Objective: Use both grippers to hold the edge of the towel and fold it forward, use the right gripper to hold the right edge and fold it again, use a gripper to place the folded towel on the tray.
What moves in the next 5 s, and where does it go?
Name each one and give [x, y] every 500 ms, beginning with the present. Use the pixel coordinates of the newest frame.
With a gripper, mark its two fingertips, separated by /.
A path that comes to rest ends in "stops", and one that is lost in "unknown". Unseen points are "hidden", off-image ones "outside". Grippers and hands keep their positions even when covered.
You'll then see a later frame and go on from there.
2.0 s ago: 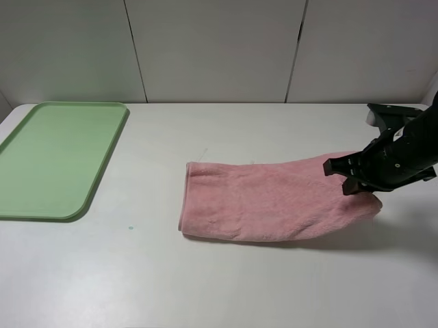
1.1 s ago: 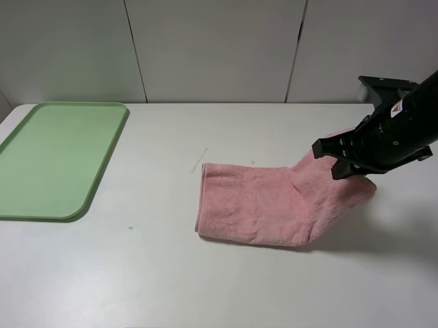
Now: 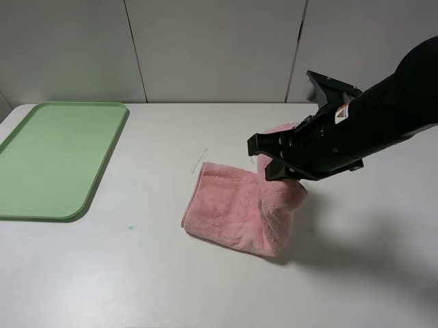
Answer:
pink towel: [244, 202] [240, 203] [236, 206] stops
right gripper: [268, 179]/[271, 175] [244, 190]/[247, 186] [224, 199]/[227, 195] [208, 193]/[221, 189] [191, 187]/[216, 184] [187, 177]/[213, 176] [190, 163]/[212, 166] [282, 172]/[310, 173] [370, 160]/[407, 162] outside outside

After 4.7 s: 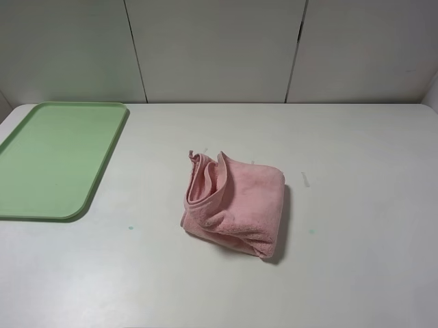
left gripper: outside outside outside outside outside outside outside outside [43, 174]/[8, 205] [116, 170]/[60, 197] [178, 176]/[122, 191]

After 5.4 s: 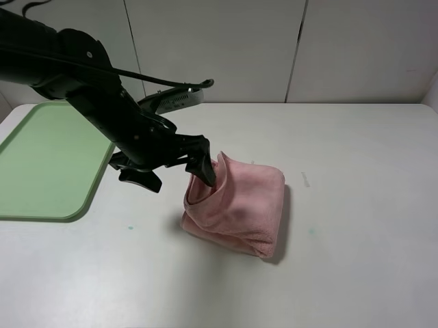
pink towel: [235, 206] [235, 206] [235, 206] [237, 206] [238, 206] [236, 204] [223, 197] [197, 184] [172, 172] [125, 160] [75, 149]
left gripper: [213, 183]/[159, 188] [221, 194]/[169, 196] [232, 203]/[184, 203] [239, 205]/[193, 204] [242, 205]/[200, 205] [230, 206]/[209, 206] [213, 199]/[202, 199] [190, 183]/[179, 182] [167, 167]/[156, 166] [121, 153]/[110, 152] [71, 144]/[60, 143]

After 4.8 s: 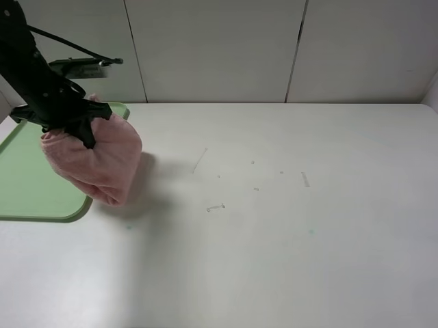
pink towel: [94, 154] [55, 145] [50, 144] [44, 147] [38, 157] [27, 172] [23, 176] stops
left gripper: [91, 147]/[80, 146] [50, 140]/[39, 140] [45, 140]/[34, 139] [36, 142]/[25, 142] [26, 155]/[15, 154] [10, 170]/[0, 169] [25, 174]/[0, 174] outside outside outside outside

